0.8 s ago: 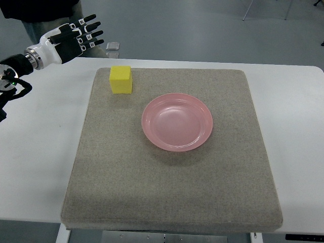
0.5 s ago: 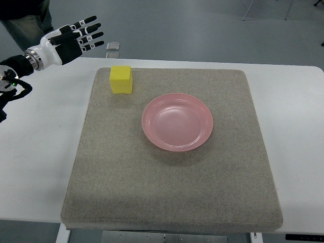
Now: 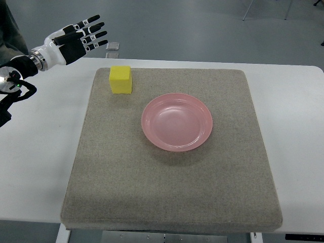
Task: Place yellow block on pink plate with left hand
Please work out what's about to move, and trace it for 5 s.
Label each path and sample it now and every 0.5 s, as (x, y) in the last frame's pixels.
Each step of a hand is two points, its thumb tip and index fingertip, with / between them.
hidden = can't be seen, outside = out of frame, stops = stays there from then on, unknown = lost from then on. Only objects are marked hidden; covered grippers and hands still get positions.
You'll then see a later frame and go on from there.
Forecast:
yellow block: (121, 79) (121, 79) (121, 79) (121, 79) (121, 79) (121, 79) (122, 68) (143, 70) (168, 94) (176, 107) (179, 114)
white and black robot hand: (101, 27)/(100, 16) (107, 46)/(108, 21) (114, 65)/(121, 32) (120, 81)/(133, 48) (121, 88)/(134, 65) (122, 86)/(132, 68) (124, 75)/(133, 57) (144, 77)/(156, 59) (166, 102)/(184, 86) (173, 115)/(193, 101) (169, 123)/(198, 102)

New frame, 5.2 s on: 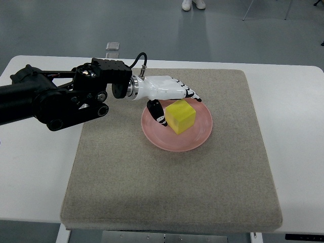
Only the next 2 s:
white and black robot hand: (167, 126)/(201, 101) (165, 105)/(195, 69) (145, 71)/(159, 30) (117, 47)/(122, 17) (106, 42)/(105, 16)

